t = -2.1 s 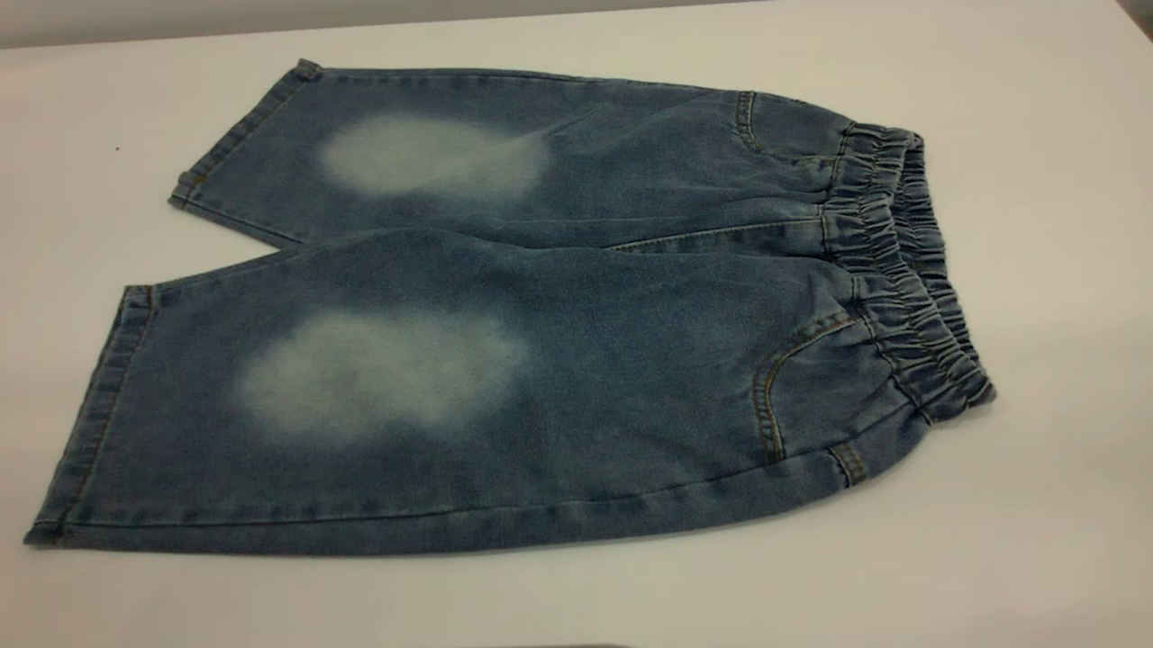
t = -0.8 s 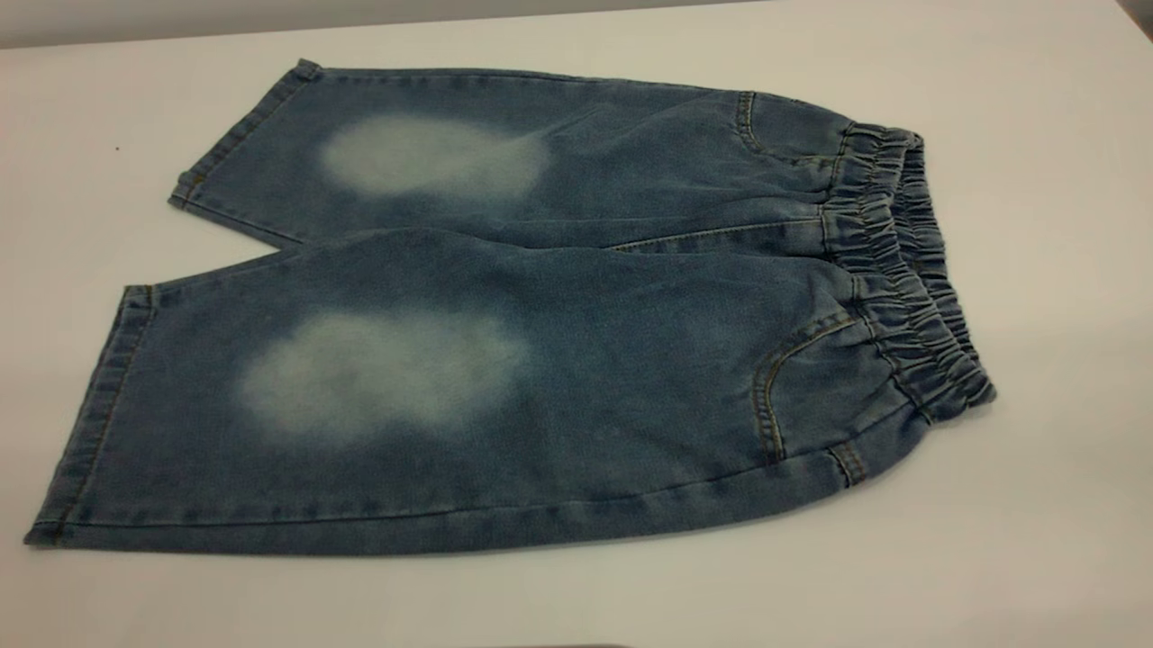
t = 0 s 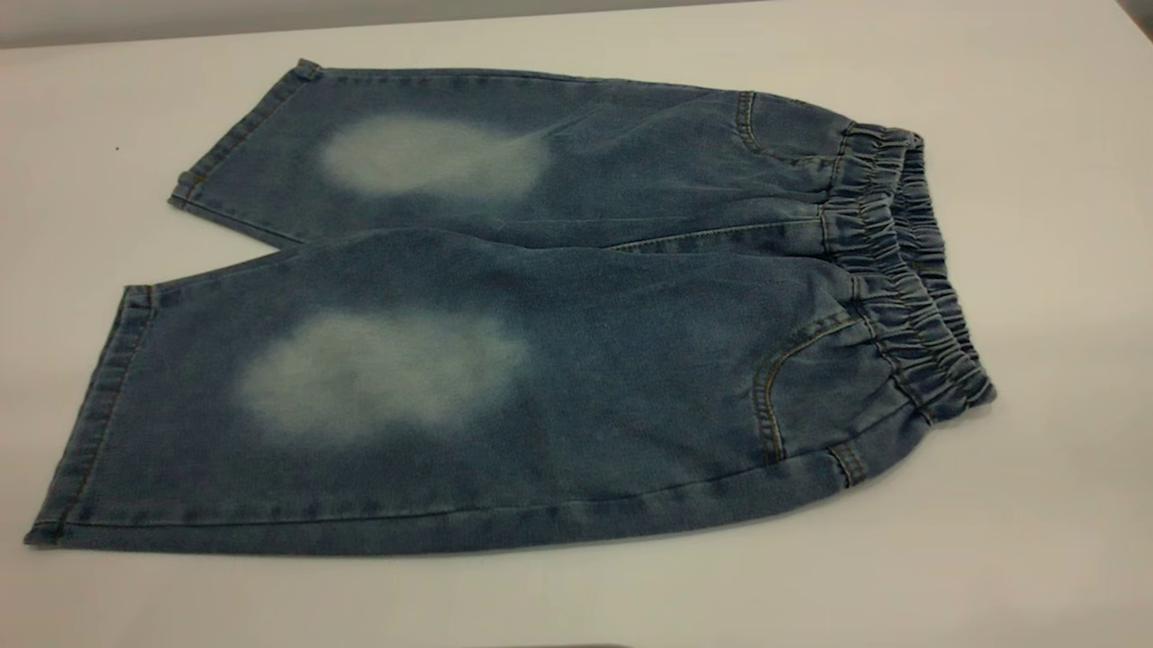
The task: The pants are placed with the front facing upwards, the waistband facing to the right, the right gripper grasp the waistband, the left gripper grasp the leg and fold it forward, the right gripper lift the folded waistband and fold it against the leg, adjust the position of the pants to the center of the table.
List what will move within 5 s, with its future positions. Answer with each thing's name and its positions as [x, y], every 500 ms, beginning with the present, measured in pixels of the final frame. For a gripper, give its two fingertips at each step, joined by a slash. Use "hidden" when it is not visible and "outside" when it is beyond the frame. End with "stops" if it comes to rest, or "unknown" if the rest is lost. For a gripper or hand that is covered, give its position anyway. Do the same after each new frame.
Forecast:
robot's left gripper: outside outside outside outside/[14, 233] outside/[63, 232] stops
robot's right gripper: outside outside [1122, 218]/outside [909, 326]/[988, 379] [862, 409]/[932, 461] [859, 387]/[928, 432] [903, 406]/[981, 443] [930, 364]/[1010, 391] [903, 360]/[980, 394] [858, 344]/[922, 377] [829, 311]/[875, 345]

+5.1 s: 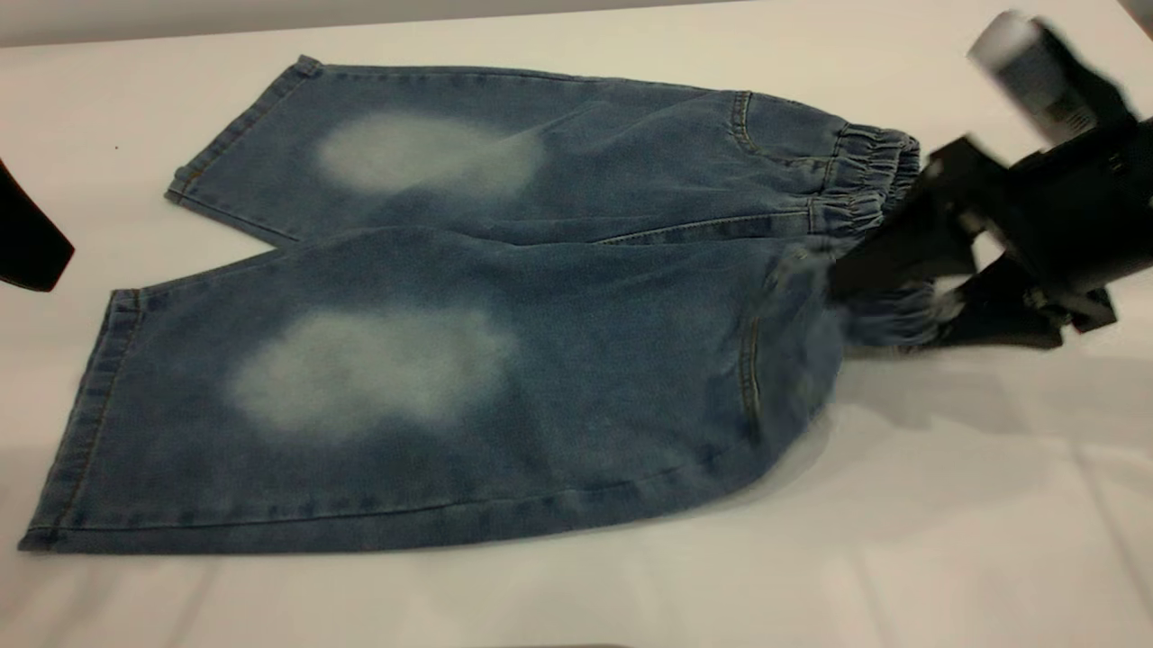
robot's left gripper: outside/[63, 236] outside/[63, 236] outside/[63, 237] outside/[63, 245] outside/[36, 275] outside [15, 437]/[66, 484] [60, 460]/[109, 505] [83, 468]/[109, 488] [117, 424]/[123, 429] outside
robot's right gripper: [840, 291]/[884, 327] [861, 273]/[898, 313] [872, 300]/[906, 333] [883, 311]/[916, 341] [881, 335]/[886, 341] [880, 335]/[883, 337] [879, 333]/[883, 336] [879, 332]/[883, 335] [877, 330]/[881, 334] [860, 338]/[863, 342] [898, 370]/[901, 375]

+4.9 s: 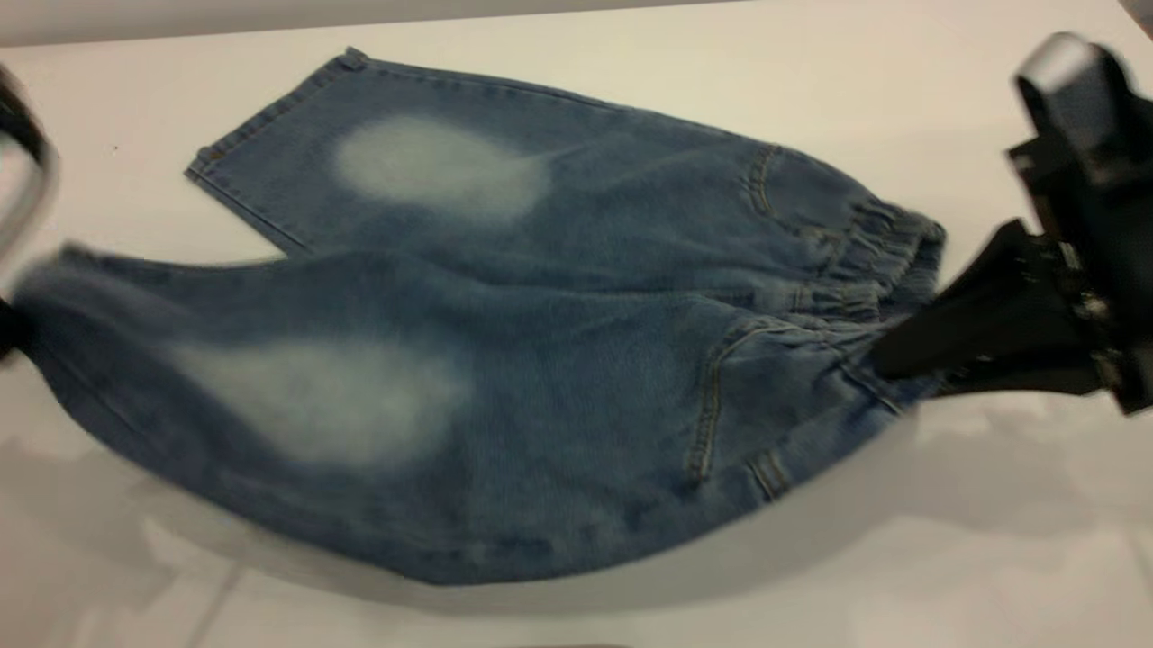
blue denim pants: [490, 324] [511, 269] [568, 230] [581, 219] [590, 211] [594, 207] [594, 208] [594, 209] [587, 202] [572, 188] [601, 198]
robot's left gripper: [35, 290]/[42, 296] outside [203, 14]/[210, 17] [286, 44]/[293, 45] [288, 20]/[317, 22] [270, 54]/[325, 44] [256, 44]/[313, 46] [302, 44]/[359, 51] [401, 66]/[454, 79] [558, 203]/[604, 226] [705, 245]/[753, 276]
robot's right gripper: [882, 366]/[885, 371] [889, 245]/[892, 252] [935, 199]/[938, 205] [919, 187]/[922, 194] [901, 140]/[908, 161] [878, 100]/[898, 175] [844, 184]/[880, 259] [904, 238]/[949, 301] [918, 225]/[924, 233] [891, 33]/[895, 40] outside

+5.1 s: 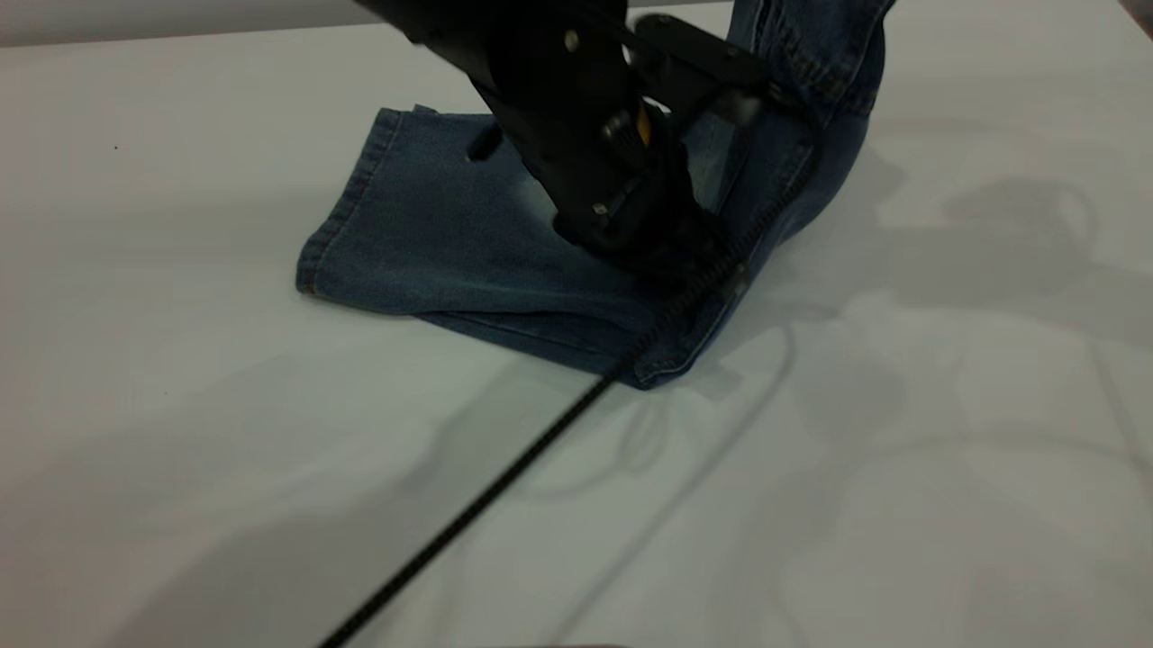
blue denim pants: [609, 202] [597, 202] [565, 203] [533, 211] [508, 225] [504, 227] [504, 227] [505, 227] [512, 236] [544, 245] [544, 245]
robot's left gripper: [701, 237]/[749, 268] [549, 42]/[600, 66] outside outside outside outside [450, 84]/[490, 118] [415, 174]/[454, 199] [435, 243]/[479, 254] [458, 249]/[499, 258] outside
robot's right gripper: outside outside outside [458, 51]/[471, 54] [374, 65]/[457, 85] outside outside outside outside outside outside

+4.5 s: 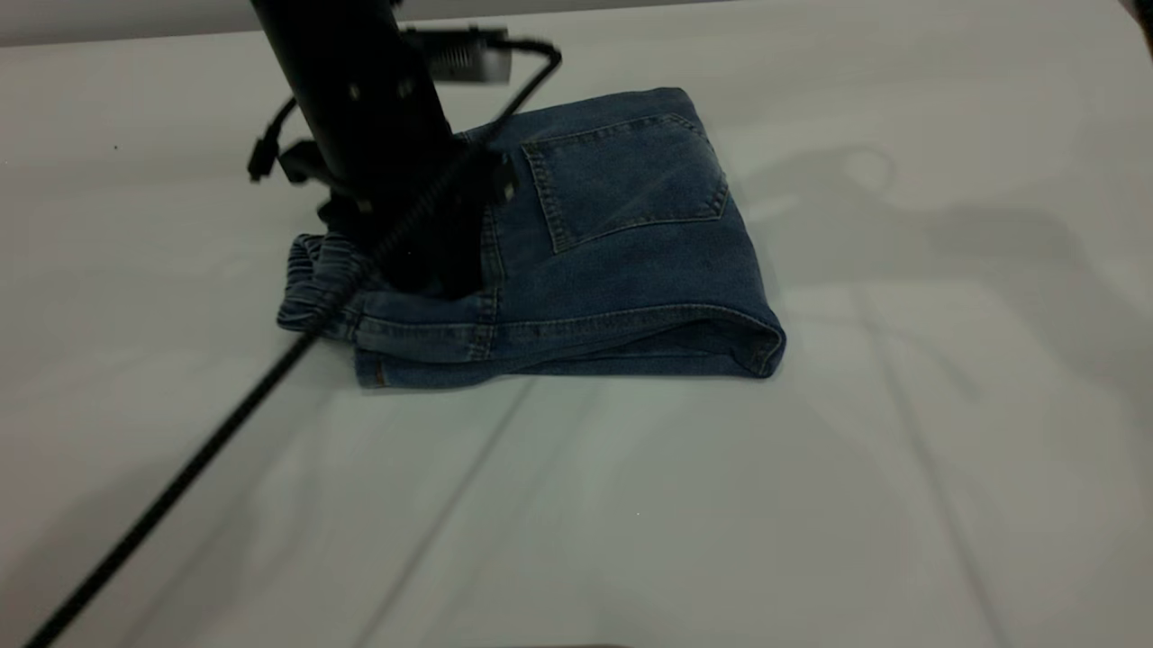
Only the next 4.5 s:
robot's left gripper: [459, 257]/[500, 265] outside outside outside outside outside outside outside outside outside

